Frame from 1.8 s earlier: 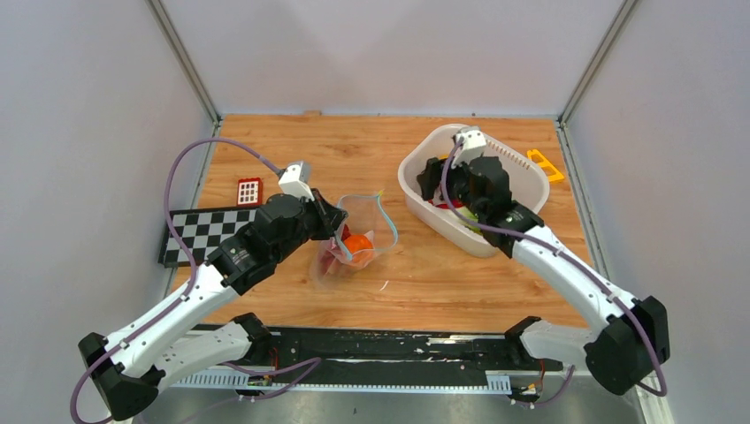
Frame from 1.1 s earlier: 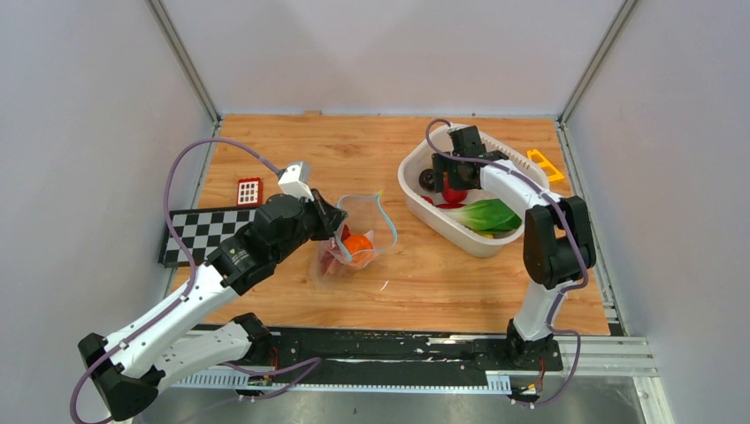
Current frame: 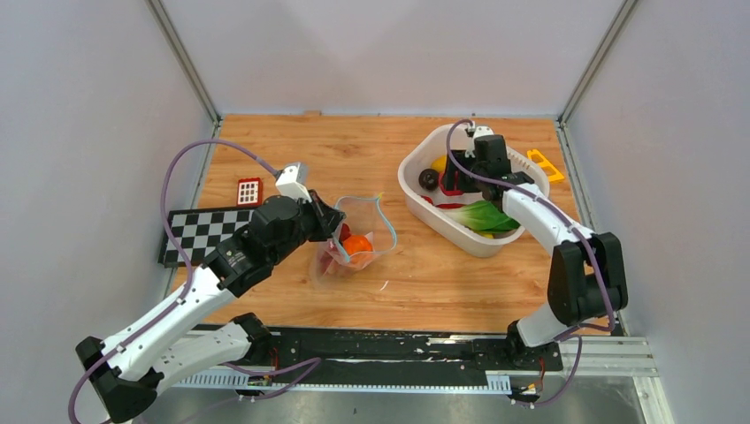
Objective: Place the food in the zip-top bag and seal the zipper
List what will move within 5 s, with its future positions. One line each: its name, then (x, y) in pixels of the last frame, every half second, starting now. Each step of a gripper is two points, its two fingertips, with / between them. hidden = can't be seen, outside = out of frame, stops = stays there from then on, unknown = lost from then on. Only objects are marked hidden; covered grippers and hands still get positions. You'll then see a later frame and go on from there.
white plastic basket: (473, 187) (473, 187) (473, 187) (473, 187) (473, 187) (473, 187) (473, 187) (473, 187) (473, 187) (473, 187) (463, 198)
red apple: (452, 184) (455, 176) (424, 196) (394, 218) (371, 227) (362, 219) stops
green bok choy: (483, 216) (483, 216) (483, 216) (483, 216) (483, 216) (483, 216) (483, 216) (483, 216) (483, 216) (483, 216) (469, 228)
yellow lemon: (485, 234) (485, 234) hidden hidden hidden hidden hidden hidden hidden (485, 234) (468, 246)
robot's right gripper: (444, 181)/(466, 181) (448, 173)/(469, 175) (431, 175)/(446, 172) (400, 214)/(405, 198) (368, 239)/(377, 220) (361, 231)/(377, 212) (349, 229)/(367, 206) (353, 225)/(365, 210) (402, 187)/(425, 175) (426, 211)/(454, 204) (399, 235)/(420, 226)

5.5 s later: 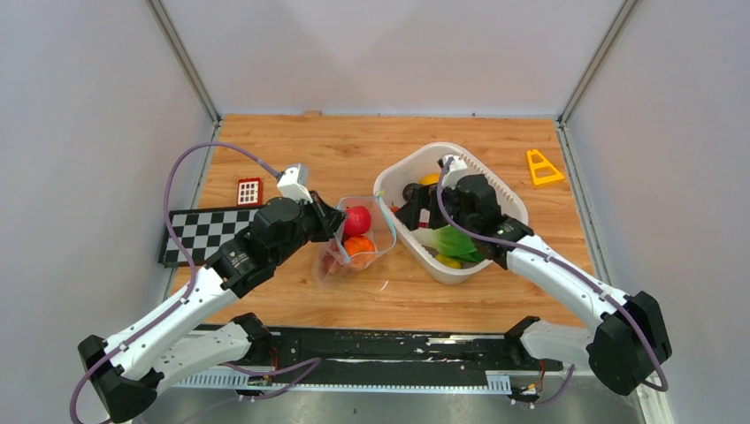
robot's right gripper: (397, 213)/(424, 206) (421, 178)/(454, 180) (427, 173)/(455, 187) (429, 176)/(451, 192) (431, 177)/(446, 187) (436, 179)/(444, 183) (428, 179)/(453, 188) (429, 182)/(447, 193) (429, 173)/(456, 185) stops

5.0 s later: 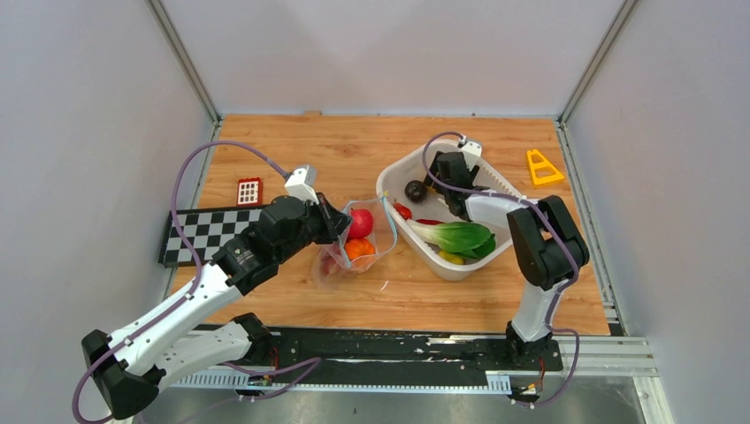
yellow mango: (436, 185) (430, 187) (430, 187) (432, 185) (434, 181) (420, 184) (383, 213) (362, 244) (360, 255) stops
robot's right gripper: (431, 175)/(452, 183) (436, 183)/(448, 185) (428, 180)/(456, 189) (430, 177)/(444, 185) (433, 172)/(451, 178) (419, 176)/(436, 177) (379, 215)/(394, 203) (352, 249)/(363, 232) (344, 254)/(359, 230) (355, 246)/(365, 233) (392, 193)/(412, 182)

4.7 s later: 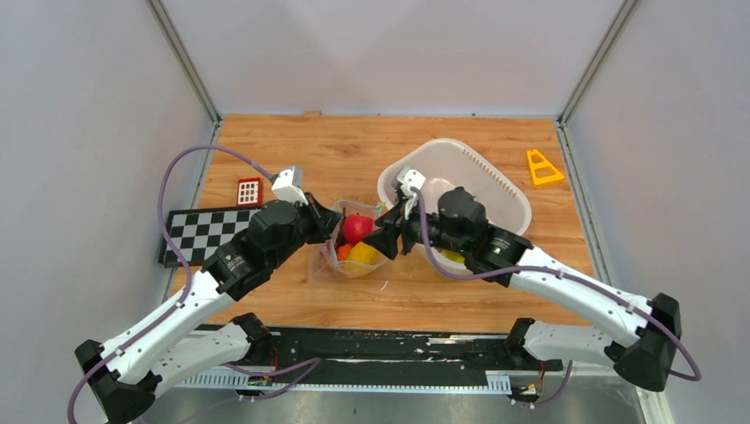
dark round fruit: hidden (408, 194) (408, 194) (414, 194) (428, 185) (422, 178) (399, 191) (381, 217) hidden hidden (320, 257)
robot's right gripper: (363, 238)/(373, 223) (417, 178)/(440, 174) (398, 194)/(421, 191) (407, 199)/(422, 198) (424, 187)/(440, 188) (419, 180)/(433, 179) (398, 200)/(405, 189) (370, 243)/(375, 227) (353, 254)/(360, 236) (344, 259)/(355, 231) (364, 233)/(379, 207)

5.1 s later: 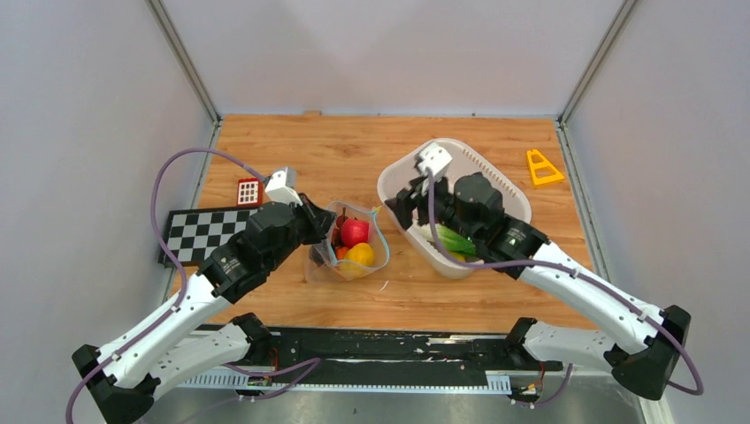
green bok choy: (456, 237) (456, 237) (456, 221) (457, 206) (456, 206) (456, 206) (454, 209) (452, 210) (434, 215) stops
red chili pepper: hidden (434, 223) (441, 218) (448, 214) hidden hidden hidden hidden (449, 213) hidden (455, 210)
robot's right gripper: (387, 201)/(409, 183) (439, 220)/(469, 213) (442, 232)/(462, 226) (448, 190)/(459, 189) (440, 191)/(462, 187) (408, 222)/(428, 216) (406, 226)/(422, 221) (423, 208)/(426, 208) (420, 207)/(433, 205) (430, 243)/(447, 239) (453, 202)/(481, 201)

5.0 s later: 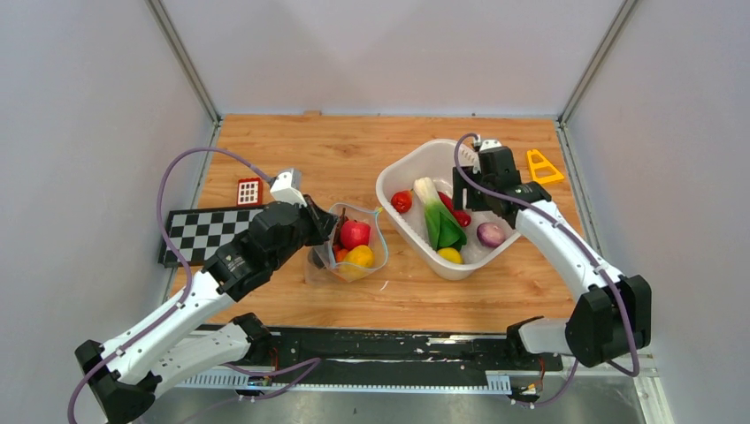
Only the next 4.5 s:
white garlic piece: hidden hidden hidden hidden (450, 178) (390, 215) (357, 228) (340, 239) stops
red chili pepper: (455, 210) (455, 210) (453, 215) (455, 217) (470, 210) (465, 200) (465, 199) (467, 200) hidden (473, 208)
robot's right gripper: (454, 201)/(481, 200) (457, 200)/(479, 197) (459, 209)/(475, 206) (465, 199)/(467, 199) (444, 192)/(447, 191) (383, 226)/(384, 224) (355, 241)/(357, 238) (343, 243)/(353, 226) (405, 189)/(431, 176) (460, 204)/(479, 202)

